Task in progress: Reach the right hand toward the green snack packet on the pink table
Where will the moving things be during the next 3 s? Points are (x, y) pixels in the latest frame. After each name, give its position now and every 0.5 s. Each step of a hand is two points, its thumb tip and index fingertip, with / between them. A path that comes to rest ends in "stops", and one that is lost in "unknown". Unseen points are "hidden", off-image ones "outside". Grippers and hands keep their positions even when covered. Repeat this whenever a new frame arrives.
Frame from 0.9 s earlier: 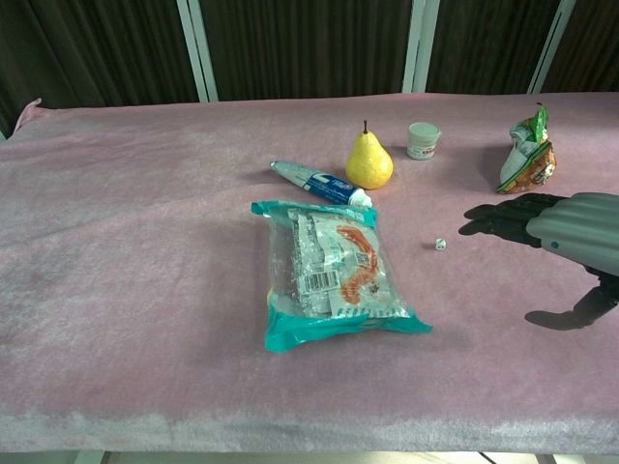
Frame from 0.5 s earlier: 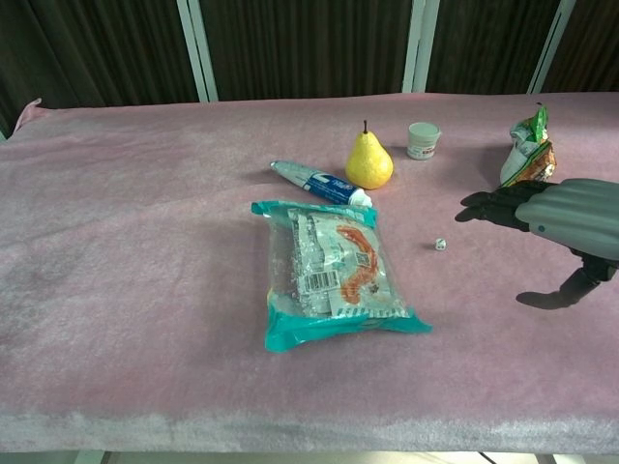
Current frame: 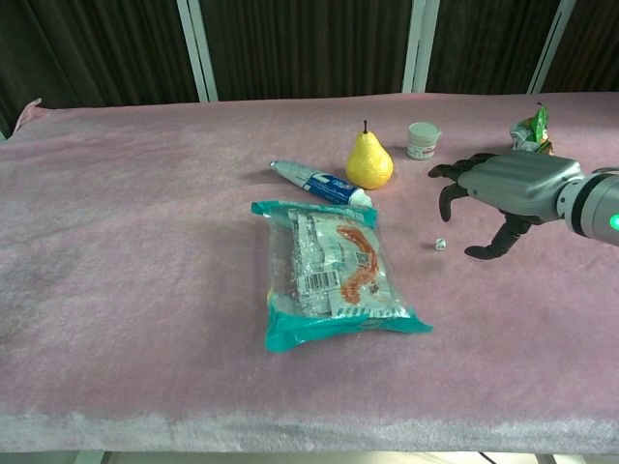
small white die: (440, 245) (440, 245) (440, 245) (440, 245) (431, 236) (498, 150) (486, 167)
five-fingered robot hand: (466, 251)/(446, 219) (455, 248)/(447, 229) (446, 252)/(445, 239) (439, 252)/(443, 241) (427, 243)/(434, 234) (496, 157)/(500, 148) (569, 155)/(543, 70)

